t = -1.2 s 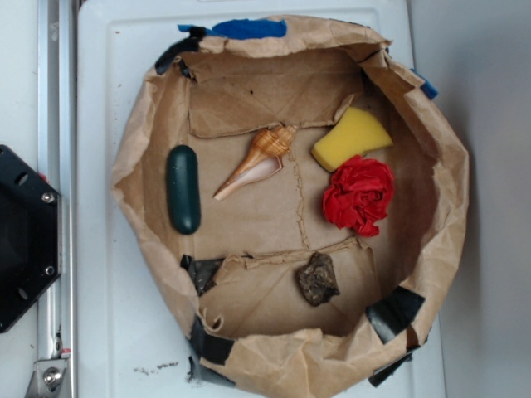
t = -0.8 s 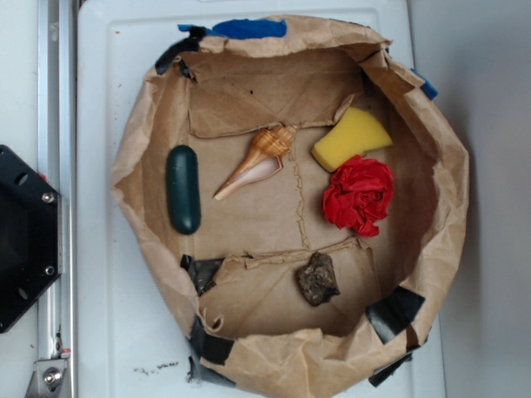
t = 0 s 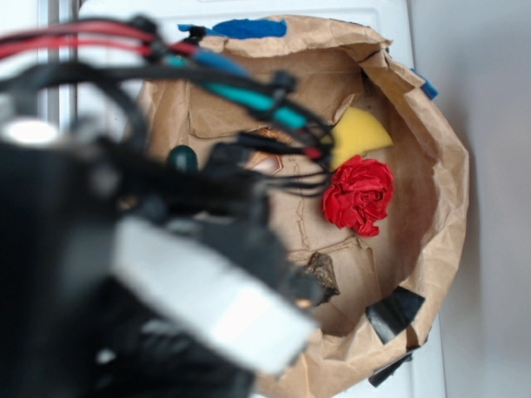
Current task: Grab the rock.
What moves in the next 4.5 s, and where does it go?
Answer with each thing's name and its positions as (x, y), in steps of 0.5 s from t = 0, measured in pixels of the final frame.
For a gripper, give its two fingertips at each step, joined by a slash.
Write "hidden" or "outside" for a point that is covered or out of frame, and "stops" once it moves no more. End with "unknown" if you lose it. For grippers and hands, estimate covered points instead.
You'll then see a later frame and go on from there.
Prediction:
red crumpled paper: (358, 195) hidden hidden hidden (358, 202) (356, 217) (362, 216) (369, 207) (368, 201) (358, 192)
black robot gripper: (187, 253)/(241, 170) (234, 243)/(291, 170) (282, 232)/(341, 170) (309, 230)/(371, 176) (285, 256)/(350, 205) (278, 284)/(354, 231) (292, 290)/(348, 250) (306, 289)/(341, 262) (305, 256)/(341, 230) (307, 163)/(345, 134)

